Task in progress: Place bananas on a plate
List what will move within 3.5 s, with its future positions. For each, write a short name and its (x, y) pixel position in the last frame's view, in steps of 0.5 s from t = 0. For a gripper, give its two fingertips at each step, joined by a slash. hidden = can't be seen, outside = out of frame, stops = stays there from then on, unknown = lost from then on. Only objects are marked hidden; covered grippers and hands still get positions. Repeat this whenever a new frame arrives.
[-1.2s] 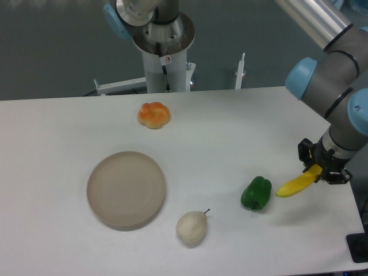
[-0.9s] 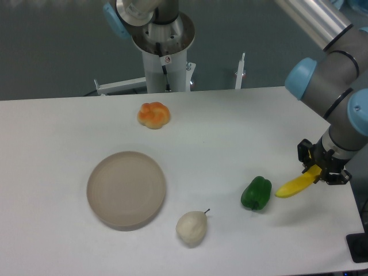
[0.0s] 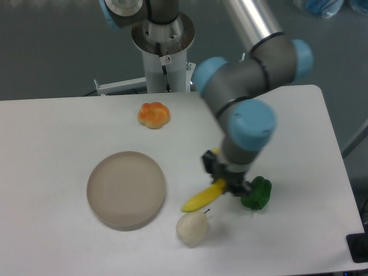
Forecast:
yellow banana: (213, 187) (155, 182) (141, 191) (137, 196) stops
gripper: (223, 186)/(223, 186) (161, 178)/(161, 178) (145, 191)/(145, 191) (146, 195)/(138, 190) (160, 199)/(133, 182) (200, 208)/(172, 187) (280, 194)/(251, 173) (286, 191)/(261, 167)

